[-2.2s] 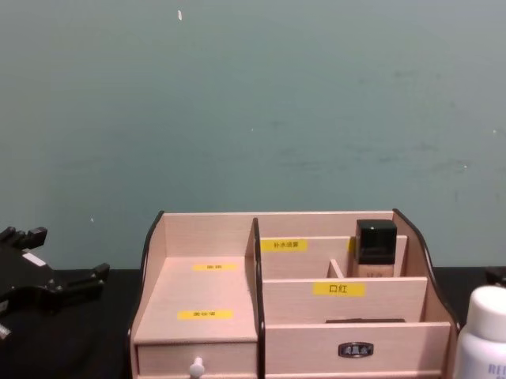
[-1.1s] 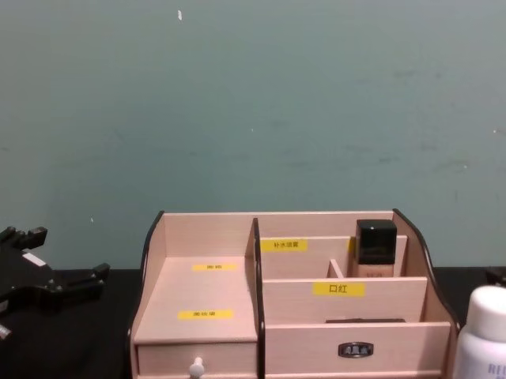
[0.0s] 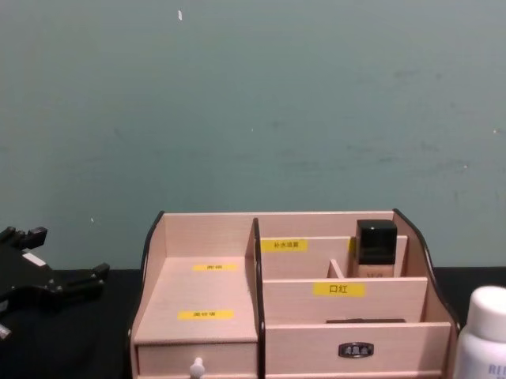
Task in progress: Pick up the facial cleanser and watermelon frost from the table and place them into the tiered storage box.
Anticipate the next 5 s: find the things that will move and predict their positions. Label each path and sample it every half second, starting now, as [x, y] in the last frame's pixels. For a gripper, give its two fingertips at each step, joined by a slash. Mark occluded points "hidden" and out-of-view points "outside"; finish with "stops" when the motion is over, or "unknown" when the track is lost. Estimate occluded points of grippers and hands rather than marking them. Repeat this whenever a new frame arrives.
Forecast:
white spray bottle: [485, 377] [485, 377] [485, 377] [485, 377] [485, 377] [485, 377] [485, 377] [485, 377] [486, 377] [486, 377] [478, 315]
robot's right gripper: outside outside outside outside outside outside [460, 377]/outside [444, 376]/[493, 334] [447, 373]/[489, 337] [454, 366]/[484, 341] [455, 336]/[484, 311]

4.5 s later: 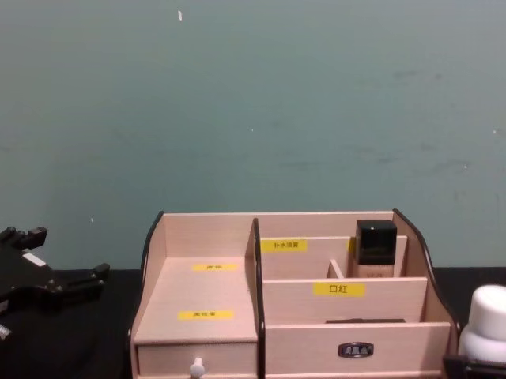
white spray bottle: [486, 377] [478, 315] [469, 254] [420, 230] [371, 206] [329, 190] [320, 205] [313, 230] [302, 245] [296, 251] [300, 252]
robot's right gripper: [454, 366]/[484, 341] [455, 336]/[484, 311] [435, 237]/[462, 212] [357, 180]/[386, 157] [314, 174]/[342, 154] [301, 176]/[329, 158] [294, 194]/[320, 175] [290, 218]/[315, 200] [286, 235]/[311, 215] [280, 241]/[318, 211] [287, 220]/[329, 186]

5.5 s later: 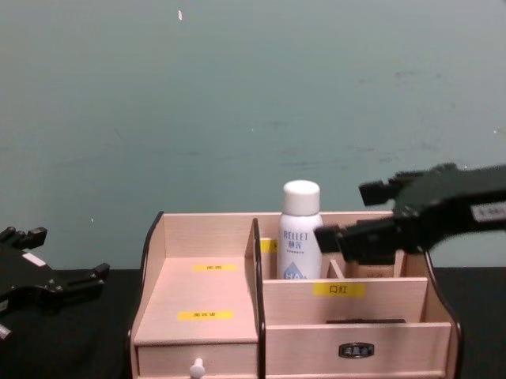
robot's right gripper: [325, 243]/[368, 198] outside/[414, 333] outside outside outside outside outside outside outside outside outside

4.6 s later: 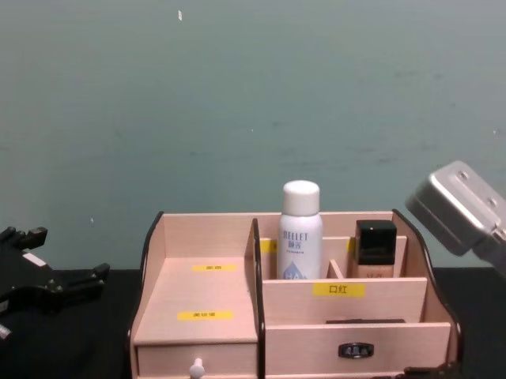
clear jar with blue lid: hidden hidden [337, 377] [271, 351] [225, 316] [219, 292] [211, 279] [207, 276] [207, 277] [206, 280] [205, 283]
robot's right gripper: outside outside outside [224, 345]/[271, 301] [201, 310]/[249, 269] [192, 278]/[238, 243] [186, 273]/[230, 240] [186, 263]/[229, 234] [182, 266]/[225, 237] [184, 273]/[226, 244] [178, 269]/[236, 232]

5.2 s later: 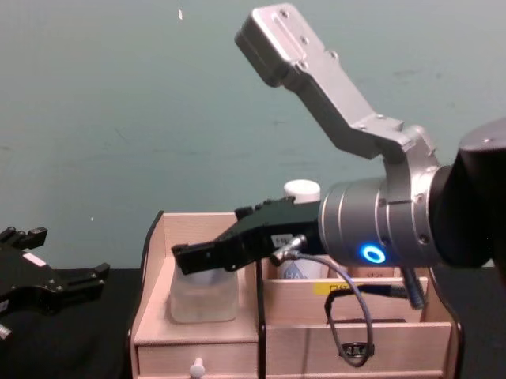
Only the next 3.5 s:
robot's right gripper: [182, 253]/[241, 215] [241, 167]/[303, 124] [387, 150]/[454, 110] [469, 196]/outside [470, 255]/outside [470, 252]/outside stops

